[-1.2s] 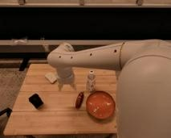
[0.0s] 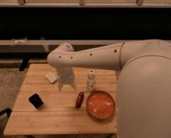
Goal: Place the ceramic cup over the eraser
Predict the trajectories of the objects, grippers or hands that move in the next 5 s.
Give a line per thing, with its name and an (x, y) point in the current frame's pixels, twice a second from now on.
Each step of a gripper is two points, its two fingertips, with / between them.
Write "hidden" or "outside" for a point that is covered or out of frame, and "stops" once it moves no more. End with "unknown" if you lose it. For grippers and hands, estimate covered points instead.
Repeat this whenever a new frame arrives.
robot's right gripper: (60, 91)/(77, 89) (60, 91)/(77, 89) (60, 91)/(77, 89) (60, 91)/(77, 89) (60, 82)/(76, 80) (57, 73)/(71, 71) (57, 71)/(71, 69) (58, 71)/(72, 69) (57, 72)/(70, 70) (57, 73)/(70, 71) (60, 73)/(70, 72)

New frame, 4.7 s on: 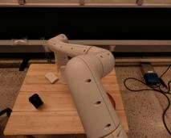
white ceramic cup: (65, 75) (65, 76) (65, 77) (61, 79) (54, 82) (47, 85) (38, 89) (34, 94) (32, 95) (33, 95) (36, 95)
robot's right gripper: (58, 73)/(71, 71) (63, 73)/(69, 72) (66, 73)/(67, 73) (61, 76)/(62, 76) (52, 79)/(53, 79) (44, 81)/(46, 80) (35, 86)/(36, 85) (30, 90)/(31, 89) (28, 92)/(29, 92) (29, 92)/(31, 90) (27, 95)/(39, 87)

